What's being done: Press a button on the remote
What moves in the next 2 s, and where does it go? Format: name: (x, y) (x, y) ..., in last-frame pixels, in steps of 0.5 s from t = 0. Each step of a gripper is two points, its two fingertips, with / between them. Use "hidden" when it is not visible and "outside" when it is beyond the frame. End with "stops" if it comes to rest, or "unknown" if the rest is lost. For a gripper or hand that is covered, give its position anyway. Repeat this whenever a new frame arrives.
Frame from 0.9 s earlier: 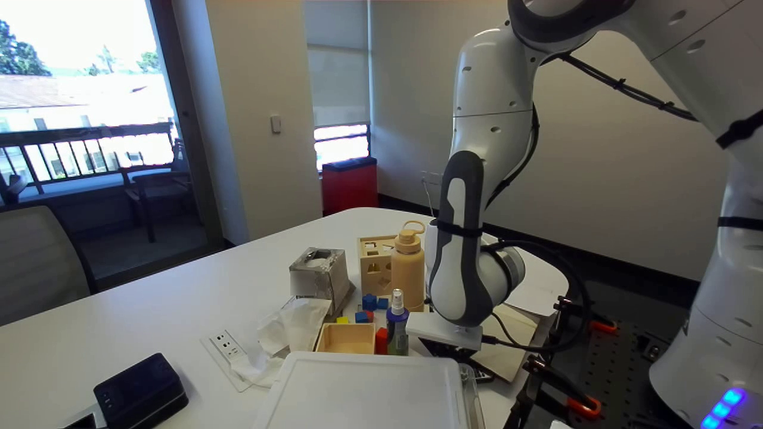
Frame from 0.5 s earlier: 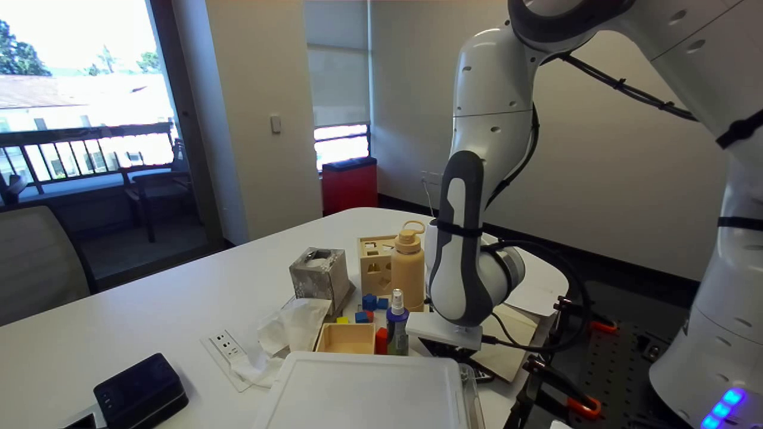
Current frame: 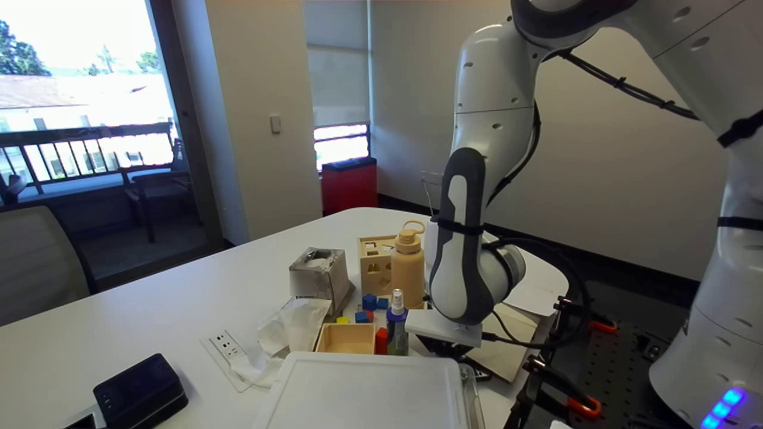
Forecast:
gripper: (445, 366)/(445, 366) (405, 307)/(405, 307) (397, 254)/(397, 253) (392, 204)/(391, 204) (397, 179)/(377, 176)

